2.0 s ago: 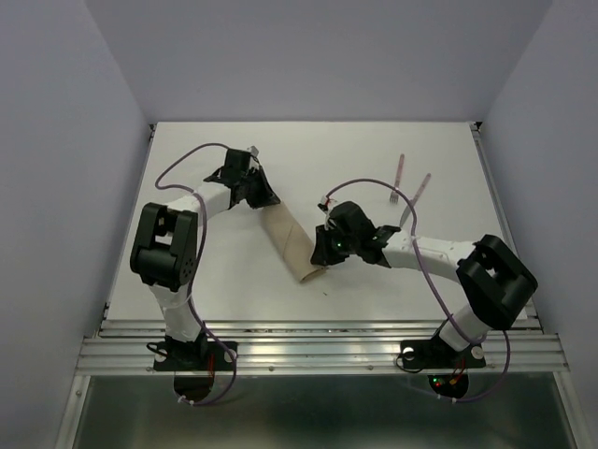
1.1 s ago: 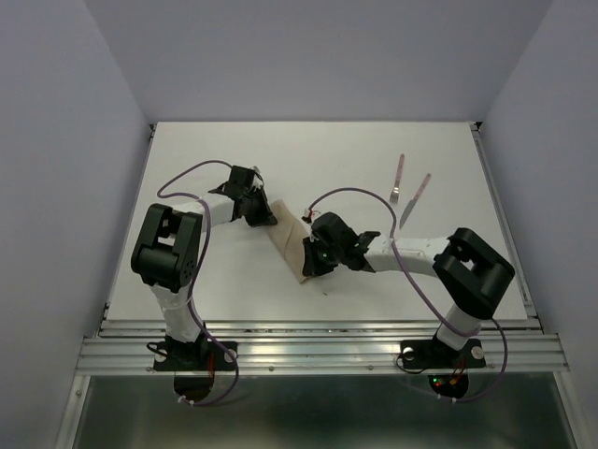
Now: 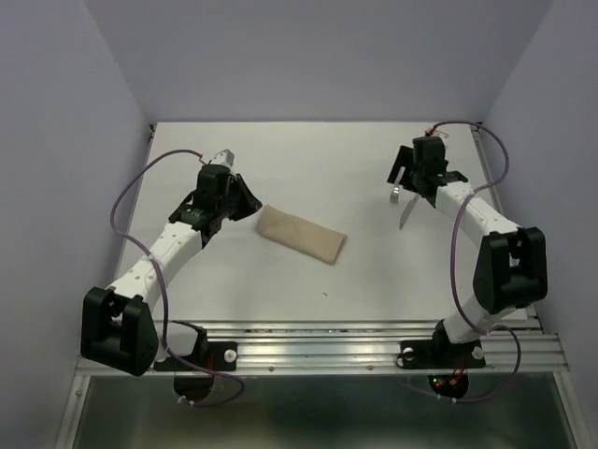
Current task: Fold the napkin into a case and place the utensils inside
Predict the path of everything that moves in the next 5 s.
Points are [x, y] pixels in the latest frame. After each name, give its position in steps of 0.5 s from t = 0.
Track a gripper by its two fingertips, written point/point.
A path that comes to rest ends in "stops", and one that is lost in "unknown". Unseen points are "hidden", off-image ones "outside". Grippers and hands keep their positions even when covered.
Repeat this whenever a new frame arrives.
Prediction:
pink-handled knife: [416, 200] [416, 200] [417, 200] [399, 221] [380, 252] [378, 254] [376, 255] [362, 246] [343, 231] [339, 236] [334, 241]
robot's left gripper: [258, 205]/[260, 204] [250, 214]/[267, 207] [250, 217]/[267, 212] [251, 218]/[268, 213] [252, 216]/[269, 211] [253, 219]/[270, 214] [254, 220]/[271, 215] [259, 220]/[275, 214] [266, 214]/[280, 209] [269, 214]/[281, 208] [262, 202]/[274, 196]
robot's right gripper: [391, 177]/[415, 185] [412, 183]/[430, 192] [421, 193]/[424, 194] [399, 212]/[401, 213] [377, 243]/[380, 243] [364, 244]/[379, 243] [368, 244]/[372, 244] [368, 233]/[368, 233] [336, 220]/[336, 220] [329, 227]/[329, 227] [323, 234]/[323, 234]

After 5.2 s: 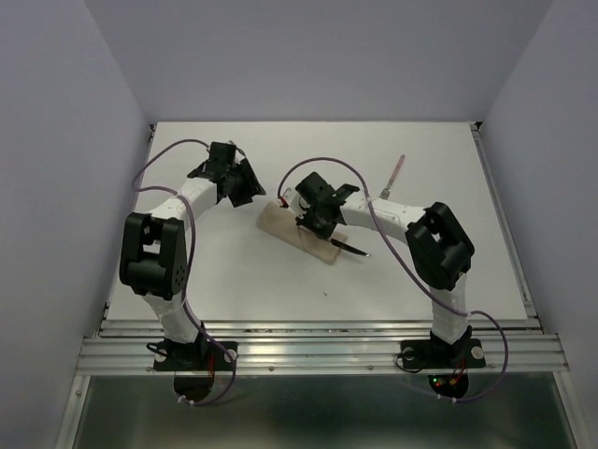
pink-handled knife: [332, 241] [324, 235] [316, 230] [310, 227] [308, 228] [308, 229] [308, 229] [308, 229] [308, 228] [305, 227] [303, 225]
robot's left gripper: [252, 200]/[264, 193] [254, 214]/[266, 207] stops
robot's right gripper: [321, 234]/[321, 234] [313, 228]/[313, 228] [300, 222]/[300, 222] [296, 221]/[296, 221] [294, 223]/[295, 221] [297, 224]/[302, 216] [301, 227]/[305, 220] [302, 225]/[305, 221] [302, 224]/[302, 223] [297, 222]/[297, 221] [294, 222]/[297, 217]

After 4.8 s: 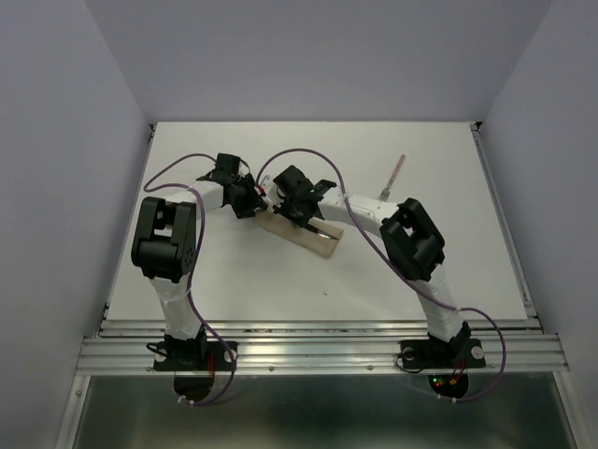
pink-handled fork: [393, 177] [393, 177] [393, 177] [392, 176] [389, 175] [374, 188] [345, 217] [333, 243] [332, 243] [322, 241] [311, 239]
robot's left gripper: [256, 214]/[267, 208] [257, 214]/[268, 208] [257, 215]/[268, 209] [236, 203]/[251, 194] [230, 202]/[246, 194] [236, 206]/[252, 198] [248, 212]/[263, 205] [249, 211]/[264, 204] [252, 218]/[266, 212] stops
robot's right gripper: [295, 221]/[295, 219] [296, 223]/[304, 210] [314, 202]/[330, 186] [385, 179]/[406, 184] [387, 174]/[391, 176] [388, 194]/[389, 194] [339, 221]/[340, 220] [333, 241]/[334, 240] [332, 246]/[333, 245] [320, 248]/[321, 246] [307, 242]/[307, 241]

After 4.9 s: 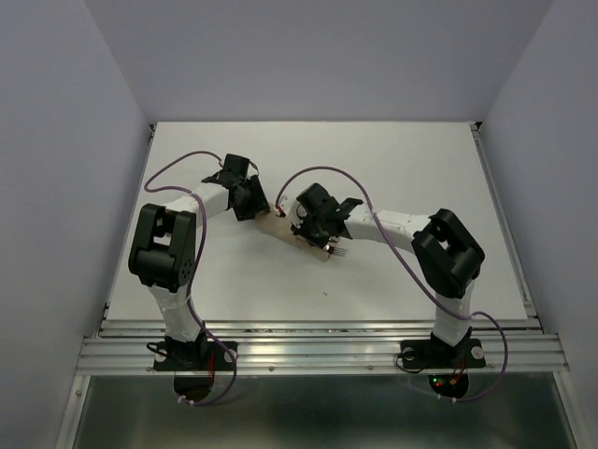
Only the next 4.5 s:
pink-handled fork: [314, 240] [305, 238] [299, 236] [297, 235] stops
robot's right gripper: [310, 243]/[310, 242] [301, 241]/[302, 240] [297, 240]/[298, 239] [294, 238]/[295, 237] [294, 236]/[296, 233] [296, 232]/[301, 224] [303, 239]/[307, 233] [304, 235]/[304, 235] [299, 233]/[299, 233] [298, 232]/[304, 224]

